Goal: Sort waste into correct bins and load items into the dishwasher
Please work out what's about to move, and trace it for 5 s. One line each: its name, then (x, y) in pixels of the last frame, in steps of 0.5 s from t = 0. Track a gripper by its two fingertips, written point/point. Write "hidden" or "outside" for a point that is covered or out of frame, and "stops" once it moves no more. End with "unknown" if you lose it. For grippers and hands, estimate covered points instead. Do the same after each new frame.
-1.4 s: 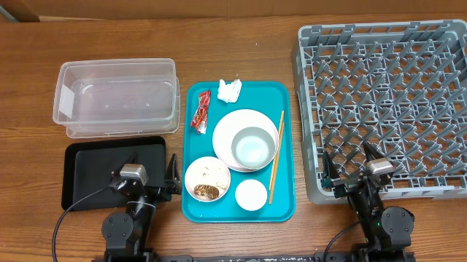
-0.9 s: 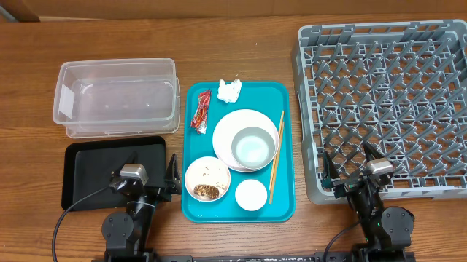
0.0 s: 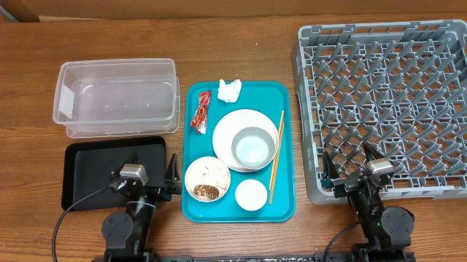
robot's left gripper: (138, 153)/(174, 155) (138, 153)/(174, 155) (138, 153)/(174, 155) (138, 153)/(174, 155) (138, 153)/(174, 155) (138, 153)/(174, 155) (138, 153)/(174, 155) (138, 153)/(174, 155) (150, 148)/(185, 158) (154, 148)/(188, 167) (179, 134)/(213, 143)
robot's right gripper: (326, 152)/(364, 143) (326, 152)/(364, 143) (326, 152)/(364, 143) (326, 152)/(364, 143) (326, 152)/(364, 143) (326, 152)/(364, 143) (321, 154)/(358, 143) (339, 148)/(382, 136) (323, 131)/(359, 122) (319, 122)/(351, 121) (325, 116)/(358, 121)

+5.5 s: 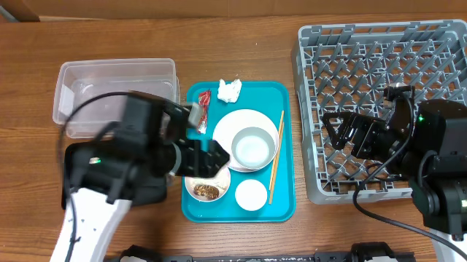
white cup: (251, 195) (251, 195) (249, 195) (248, 194) (244, 168) (241, 134) (245, 124) (254, 129) (262, 134) (299, 139) (342, 143)
robot's left gripper: (201, 159)/(231, 161) (216, 185)/(246, 190) (226, 189)/(243, 191) (229, 191)/(238, 192) (228, 190)/(228, 190) (208, 128)/(208, 128) (232, 123)/(232, 123) (244, 133)/(244, 133) (241, 124)/(247, 136) (224, 121)/(240, 125) (223, 123)/(239, 126)
robot's right gripper: (324, 117)/(357, 123) (323, 117)/(356, 123) (323, 119)/(356, 126) (323, 120)/(356, 127) (323, 120)/(356, 127) (306, 119)/(331, 113) (289, 153)/(292, 122) (264, 156)/(262, 130) (265, 152)/(264, 132) (330, 129)/(344, 124) (350, 141)/(370, 152)

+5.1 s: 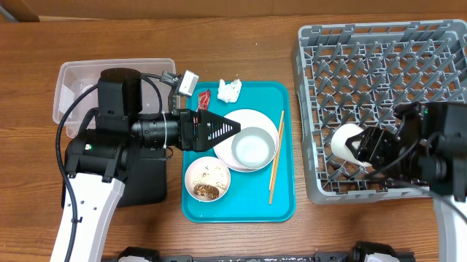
white cup: (351, 144) (342, 147) (334, 159) stops
pale grey bowl: (253, 148) (253, 148) (253, 148) (253, 148) (253, 148) (253, 148) (253, 147) (250, 142) (280, 102) (373, 57) (418, 60)
robot's left gripper: (223, 125)/(239, 127) (222, 124)/(239, 126) (222, 125)/(239, 127) (213, 127)/(235, 125) (124, 143)/(166, 125) (103, 153)/(148, 132) stops
robot's right gripper: (349, 144)/(369, 155) (335, 145)/(358, 153) (328, 137)/(365, 149) (293, 134)/(324, 134) (271, 134)/(293, 133) (264, 140)/(285, 139) (264, 141)/(279, 139) (272, 144)/(272, 144) (300, 106)/(300, 106) (400, 68)/(400, 68) (439, 84)/(440, 84)

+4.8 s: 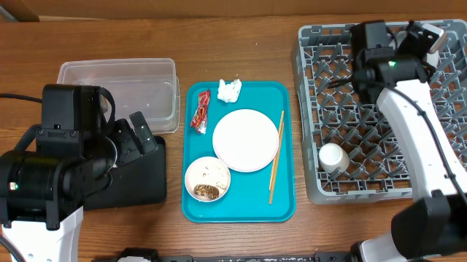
pale grey bowl: (417, 53) (421, 71) (416, 76) (415, 76) (417, 76) (414, 76) hidden hidden hidden (374, 106) (374, 106)
robot's right gripper: (432, 75)/(432, 75) (434, 88)/(434, 88) (428, 92)/(428, 92) (429, 93)/(429, 93) (431, 89)/(431, 89) (432, 91)/(432, 91) (404, 97)/(415, 99) (384, 93)/(406, 101) (313, 115)/(337, 118) (259, 146)/(283, 145) (253, 162)/(269, 169)

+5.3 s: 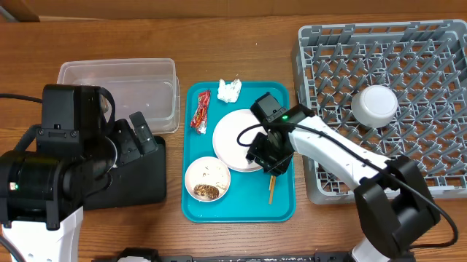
large white plate: (245, 140) (240, 147) (235, 153) (241, 134) (272, 86) (371, 48) (379, 48) (376, 52) (373, 54) (367, 57) (364, 59)
small dish with food scraps: (207, 179) (205, 188) (203, 198) stops
robot's right gripper: (251, 163)/(265, 171) (254, 168)/(263, 175) (261, 175)/(261, 175) (268, 151)/(268, 151) (312, 100)/(313, 100) (410, 70)/(410, 70) (401, 75)/(401, 75) (405, 68)/(405, 68) (397, 74)/(399, 74) (385, 66)/(411, 73) (371, 81)/(397, 87)

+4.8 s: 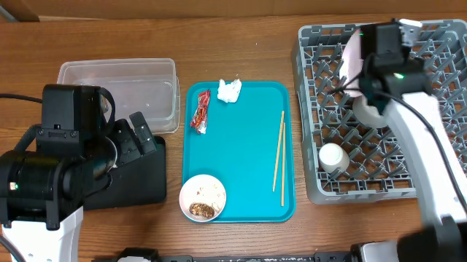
wooden chopstick: (278, 151) (278, 151) (278, 151) (278, 151) (278, 151) (278, 151) (277, 152) (298, 105) (319, 78) hidden hidden
robot's right gripper: (384, 63)/(413, 70) (315, 123)/(337, 125) (262, 173)/(282, 172) (266, 160)/(283, 161) (268, 152)/(279, 153) (271, 155)/(281, 156) (277, 158)/(278, 158) (290, 114)/(290, 114) (325, 85)/(326, 85) (303, 105)/(324, 102) (271, 145)/(287, 143)

